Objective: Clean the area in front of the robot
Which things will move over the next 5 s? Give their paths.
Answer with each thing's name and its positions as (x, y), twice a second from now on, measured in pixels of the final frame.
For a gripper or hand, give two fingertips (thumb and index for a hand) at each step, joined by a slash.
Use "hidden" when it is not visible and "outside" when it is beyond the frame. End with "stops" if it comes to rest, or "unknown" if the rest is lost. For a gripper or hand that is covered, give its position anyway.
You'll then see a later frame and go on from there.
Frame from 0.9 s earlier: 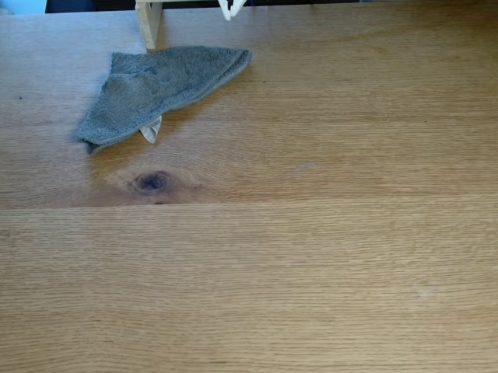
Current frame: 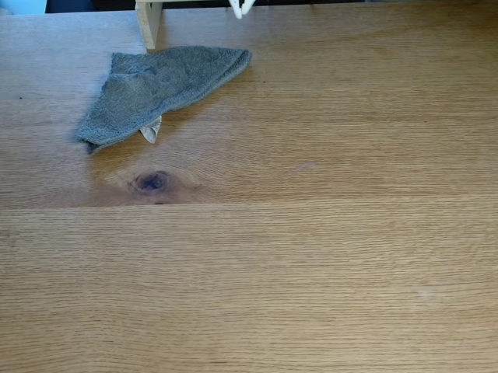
grey cloth: (156, 90) (156, 90) (156, 90) (156, 90) (154, 91) (146, 92) (162, 77) (266, 59) (357, 82) (360, 129) (292, 175)
white robot gripper: (239, 19)/(244, 14) (232, 46)/(270, 45) (120, 56)/(181, 64) (127, 72)/(181, 79) (137, 82)/(172, 87) (139, 78)/(151, 84) (154, 52)/(167, 61) (249, 29)/(271, 31) (330, 55)/(354, 48) (333, 116)/(353, 106) (270, 157)/(289, 153)
human hand: outside outside outside outside (455, 53)/(441, 51) (465, 54)/(454, 58) outside outside outside outside outside

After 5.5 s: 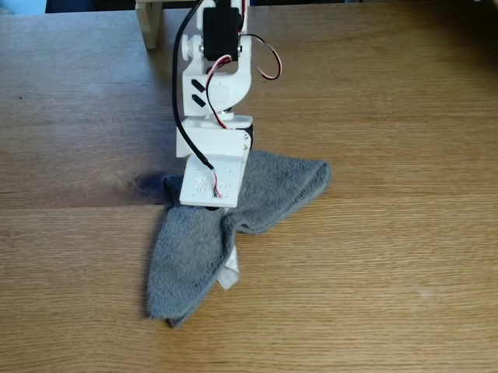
grey cloth: (223, 221) (296, 159) (358, 116) (340, 124) (308, 181) (262, 180) (209, 140) (123, 77) (124, 82) stops
white robot gripper: (207, 199)/(225, 199) (283, 154)/(303, 151) (341, 89)/(362, 81) (315, 104)/(336, 96) (291, 166)/(311, 166) (248, 166)/(267, 166) (191, 109)/(211, 111) (106, 53)/(123, 62) (124, 41)/(150, 52) (177, 32)/(183, 29) (237, 23)/(243, 19)

